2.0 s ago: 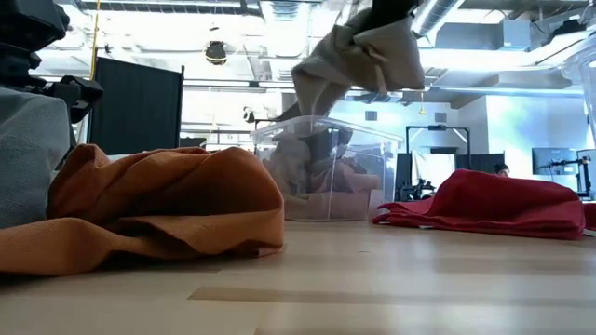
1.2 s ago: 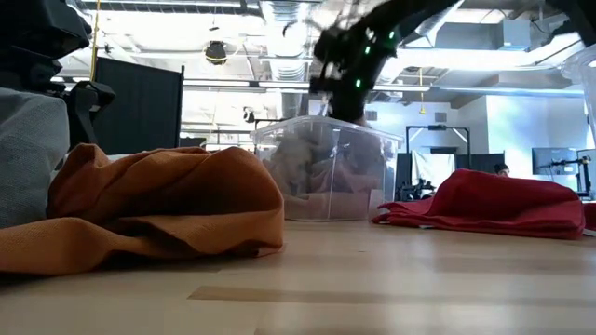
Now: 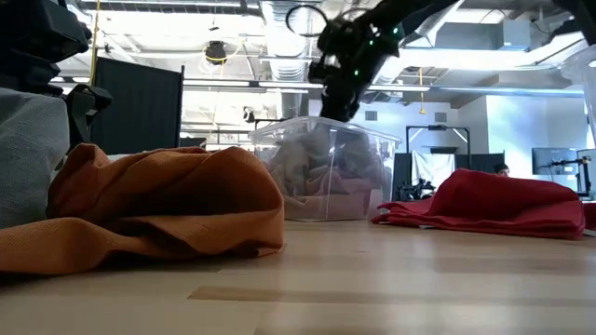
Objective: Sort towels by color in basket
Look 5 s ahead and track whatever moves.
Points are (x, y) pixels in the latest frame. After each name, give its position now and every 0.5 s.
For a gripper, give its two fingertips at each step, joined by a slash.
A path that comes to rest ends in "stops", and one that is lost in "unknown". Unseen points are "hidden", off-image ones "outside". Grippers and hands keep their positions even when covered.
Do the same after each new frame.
orange towel: (156, 211) (156, 211) (156, 211) (156, 211) (154, 221) (190, 192) (283, 116) (375, 40) (489, 28) (584, 46) (580, 116)
gray towel: (67, 188) (67, 188) (67, 188) (67, 188) (68, 189) (74, 194) (87, 203) (100, 213) stops
clear plastic bin: (589, 116) (589, 116) (589, 116) (589, 116) (589, 116) (589, 116) (589, 116) (589, 116) (589, 116) (586, 118) (570, 124)
robot's left gripper: (95, 156)/(59, 156) (94, 151)/(56, 150) (86, 131)/(46, 125) (55, 129)/(2, 117) (54, 128)/(1, 116) (54, 128)/(1, 116) (53, 128)/outside (56, 128)/(4, 116) (57, 128)/(4, 116) (65, 127)/(17, 116) (67, 126)/(20, 115)
robot's right gripper: (313, 135)/(317, 138) (298, 78)/(298, 84) (230, 60)/(220, 71) (177, 162)/(181, 164) (171, 233)/(174, 227) (186, 235)/(186, 235) (273, 100)/(273, 100) outside outside outside outside

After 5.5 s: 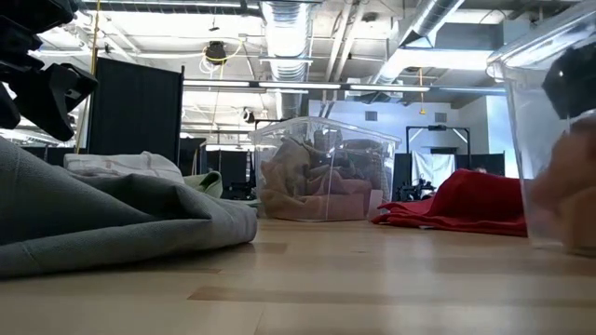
orange towel: (575, 186) (586, 163) (586, 136) stops
gray towel: (102, 215) (102, 215) (102, 215) (102, 215) (102, 215) (123, 217) (156, 220) (128, 211) (130, 211) (89, 215) (131, 202)
clear plastic bin: (555, 130) (567, 130) (572, 132) stops
robot's left gripper: (68, 125)/(21, 114) (64, 127)/(16, 116) (57, 128)/(5, 117) (30, 138)/outside (3, 193)/outside (39, 224)/outside (105, 204)/(65, 207) (123, 197)/(87, 195) (148, 180)/(114, 175) (153, 173)/(117, 164) (155, 163)/(118, 154)
robot's right gripper: outside outside outside outside outside/(443, 28) (337, 105)/(321, 114) (245, 213)/(230, 187) (176, 208)/(185, 181) (164, 194)/(178, 176) (103, 227)/(126, 205) (117, 225)/(120, 222)

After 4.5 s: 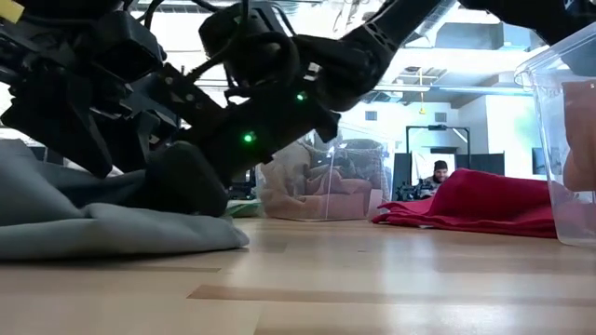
orange towel: (584, 139) (584, 139) (584, 139) (584, 139) (584, 139) (585, 157) (587, 175) (589, 193) stops
gray towel: (89, 215) (131, 202) (172, 190) (320, 112) (494, 19) hidden hidden hidden hidden hidden hidden
robot's left gripper: (153, 173)/(117, 164) (155, 163)/(118, 154) (116, 104)/(75, 88) (112, 126)/(73, 120) (115, 147)/(74, 145) (117, 146)/(76, 145) (134, 142)/(98, 140) (131, 144)/(94, 143) (130, 145)/(93, 144) (138, 152)/(109, 159) (152, 133)/(143, 140)
robot's right gripper: (103, 227)/(126, 205) (117, 225)/(120, 222) (184, 203)/(184, 201) (324, 9)/(324, 9) outside outside outside outside outside outside outside/(488, 1)

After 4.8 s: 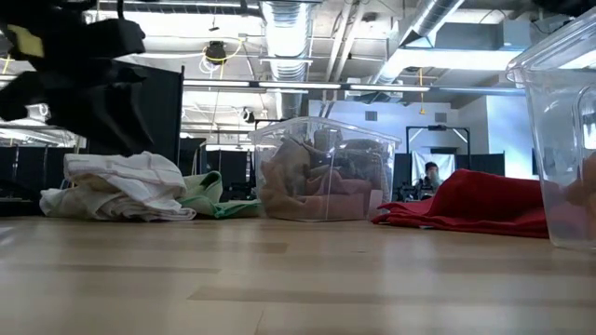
white plaid towel: (126, 187) (126, 187) (126, 187) (127, 186) (128, 184) (145, 160) (205, 134) (235, 114) (222, 103) (199, 110) (154, 104)
robot's left gripper: (152, 139)/(136, 148) (157, 123)/(156, 127) (151, 141)/(156, 143) (157, 171)/(161, 172) (160, 192)/(160, 192) (193, 111)/(193, 111) (220, 34)/(220, 34) (249, 9)/(249, 9) outside outside outside
robot's right gripper: outside/(551, 6) (440, 2)/(427, 33) (355, 73)/(348, 86) (327, 125)/(324, 129) (322, 123)/(319, 127) (319, 120)/(318, 125) (317, 116)/(315, 122) (318, 122)/(320, 126) (286, 94)/(294, 100) (261, 73)/(275, 81) (242, 28)/(250, 42)

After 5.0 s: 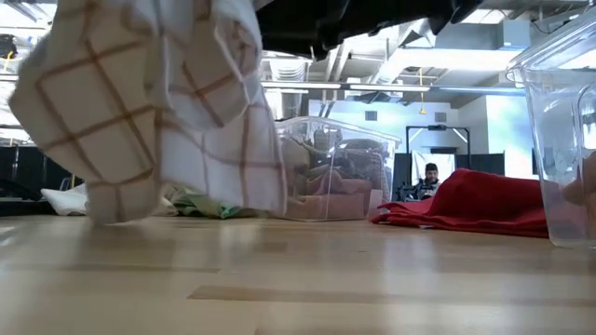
white plaid towel: (154, 104) (179, 91) (198, 134) (213, 170) (208, 180) (215, 192) (222, 204) (197, 196) (234, 115) (272, 54) (302, 60)
robot's left gripper: outside outside (249, 10)/(249, 10) (229, 97)/(228, 96) (225, 148)/(204, 140) (229, 226)/(196, 230) (209, 242)/(196, 246) (214, 207)/(208, 209) (246, 69)/(243, 70) (282, 4)/(283, 4) outside
robot's right gripper: (242, 28)/(250, 42) (242, 10)/(242, 30) (267, 74)/(268, 91) (279, 93)/(282, 110) (278, 91)/(281, 108) (277, 91)/(280, 108) (276, 91)/(279, 107) (286, 96)/(287, 113) (331, 127)/(327, 142) (330, 123)/(333, 136) (324, 117)/(331, 130)

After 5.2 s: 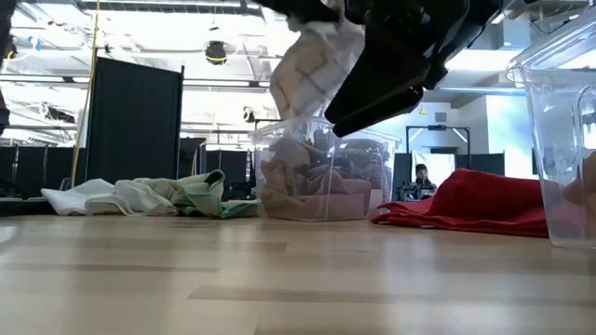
white plaid towel: (315, 74) (308, 102) (302, 130) (299, 144) (302, 140) (301, 140) (298, 144) (293, 142) stops
robot's left gripper: (335, 13)/(336, 13) (323, 86)/(325, 85) (306, 132)/(308, 132) (307, 137)/(308, 137) (315, 130)/(317, 129) (315, 122)/(316, 121) (294, 84)/(294, 81) (233, 40)/(228, 31) (196, 102)/(191, 95) (211, 140)/(211, 140) (197, 175)/(206, 179)
robot's right gripper: (326, 119)/(334, 132) (348, 115)/(349, 130) (354, 126)/(358, 133) (337, 57)/(355, 59) (336, 94)/(351, 91) (311, 123)/(324, 124) (313, 170)/(325, 168) (316, 157)/(329, 157) (316, 108)/(328, 111) (310, 81)/(320, 87) (310, 77)/(318, 84)

